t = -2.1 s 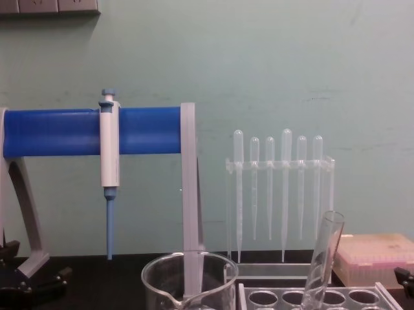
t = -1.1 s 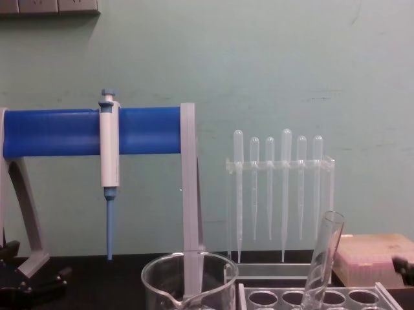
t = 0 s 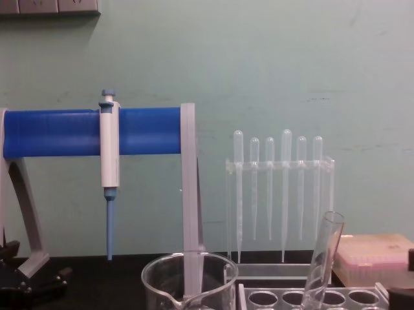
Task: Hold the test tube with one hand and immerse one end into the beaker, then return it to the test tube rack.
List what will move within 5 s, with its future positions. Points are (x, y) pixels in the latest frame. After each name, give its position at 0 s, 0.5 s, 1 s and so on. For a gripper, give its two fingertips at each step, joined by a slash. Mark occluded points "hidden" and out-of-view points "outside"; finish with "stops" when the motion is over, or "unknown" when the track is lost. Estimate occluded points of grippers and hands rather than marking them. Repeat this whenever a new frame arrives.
glass test tube: (314, 294) (314, 294) (314, 294) (314, 294) (313, 294) (310, 294) (312, 288) (321, 231) (324, 210) (325, 199) (327, 189)
robot's right gripper: (394, 305)/(413, 263) (344, 293)/(370, 257) (313, 280)/(344, 244) (298, 277)/(332, 242) (304, 270)/(326, 246) (314, 261)/(323, 252) (320, 253)/(328, 245) (329, 190)/(337, 185) (330, 139)/(337, 135) stops

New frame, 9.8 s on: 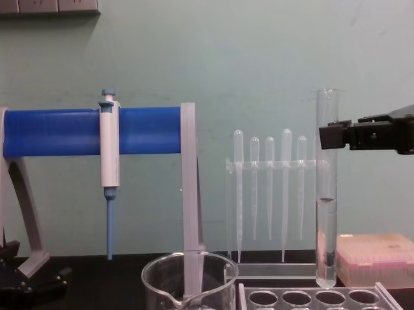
glass test tube: (327, 189) (327, 189) (327, 189) (327, 189) (308, 175) (276, 152) (231, 157) (198, 193) (192, 231) (192, 254) (194, 267)
robot's right gripper: (328, 141)/(334, 136) (328, 141)/(334, 136) (328, 141)/(334, 136) (328, 141)/(334, 136) (328, 141)/(334, 136) (294, 112)/(302, 108) (223, 95)/(233, 92) (193, 145)/(203, 140) (186, 188)/(196, 182) (190, 206)/(200, 199) (191, 225)/(202, 217)

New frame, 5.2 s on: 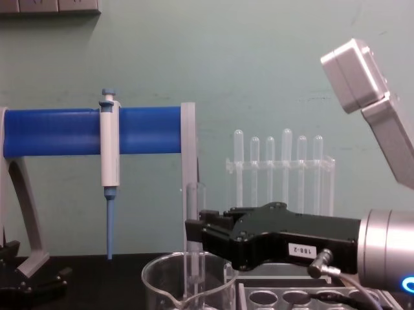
glass test tube: (195, 272) (195, 278) (195, 283) (195, 287) stops
robot's right gripper: (193, 231)/(203, 222) (191, 247)/(202, 239) stops

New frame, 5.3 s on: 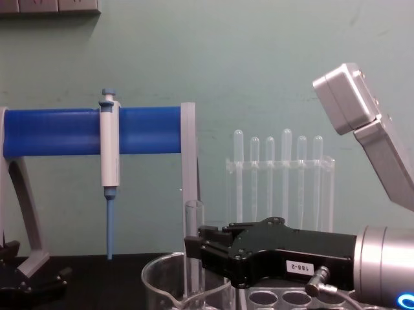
glass test tube: (195, 287) (195, 287) (195, 287) (195, 287) (195, 287) (195, 287) (198, 226) (228, 146) (302, 161) (321, 207) (314, 223)
robot's right gripper: (192, 246)/(202, 237) (192, 246)/(202, 237) (192, 246)/(202, 237) (192, 246)/(202, 237) (192, 246)/(202, 237) (192, 246)/(202, 238) (198, 178)/(209, 171) (228, 88)/(238, 85) (323, 122)/(330, 116) (326, 167)/(333, 159) (318, 181)/(325, 174)

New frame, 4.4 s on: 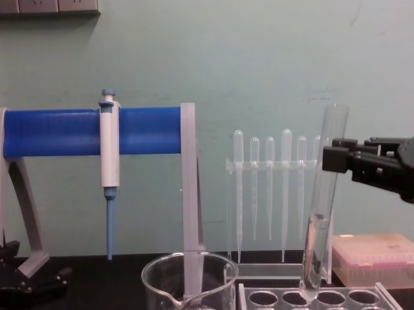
glass test tube: (322, 204) (315, 220) (310, 237) (309, 260) (308, 277) (309, 283) (313, 294) stops
robot's right gripper: (328, 161)/(335, 154) (319, 179)/(326, 171) (314, 196)/(322, 188) (311, 221)/(318, 213) (309, 240)/(317, 232) (307, 243)/(316, 233) (301, 233)/(325, 209) (338, 161)/(378, 147) (389, 205)/outside (398, 247)/outside (392, 252)/outside

